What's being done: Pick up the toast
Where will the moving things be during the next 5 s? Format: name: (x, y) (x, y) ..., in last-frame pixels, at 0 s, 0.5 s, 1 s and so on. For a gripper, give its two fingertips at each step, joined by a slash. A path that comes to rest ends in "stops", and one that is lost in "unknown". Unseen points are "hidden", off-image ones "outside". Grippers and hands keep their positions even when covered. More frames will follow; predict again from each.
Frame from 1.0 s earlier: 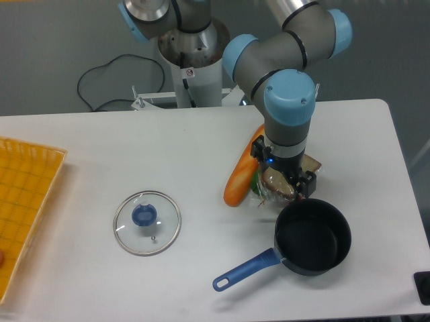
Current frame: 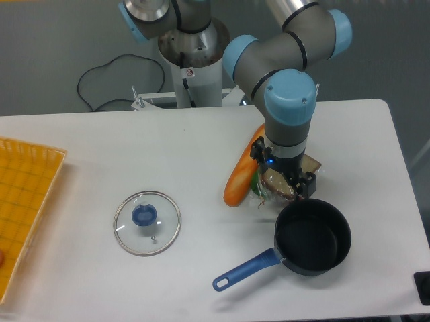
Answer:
toast slice in clear plastic wrap: (291, 175) (291, 175) (291, 175) (291, 175) (291, 175) (291, 175) (291, 175) (291, 175) (292, 174) (295, 169) (296, 165)
gripper: (296, 196)/(265, 172) (302, 199)/(271, 175) (290, 197)/(259, 177) (283, 202)/(253, 181) (276, 208)/(247, 186) (272, 211)/(246, 190) (270, 212)/(244, 190) (267, 210)/(245, 190) (264, 208)/(248, 193) (258, 203)/(254, 199) (256, 200)/(256, 200)

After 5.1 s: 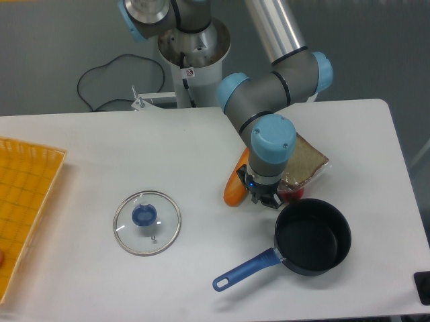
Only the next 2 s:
toast slice in clear plastic wrap: (296, 165) (296, 163) (288, 159) (278, 156) (268, 152)
gripper: (256, 200)/(256, 200) (258, 199)/(258, 199) (259, 189)/(259, 189) (254, 182)/(254, 182) (250, 175)/(250, 175)

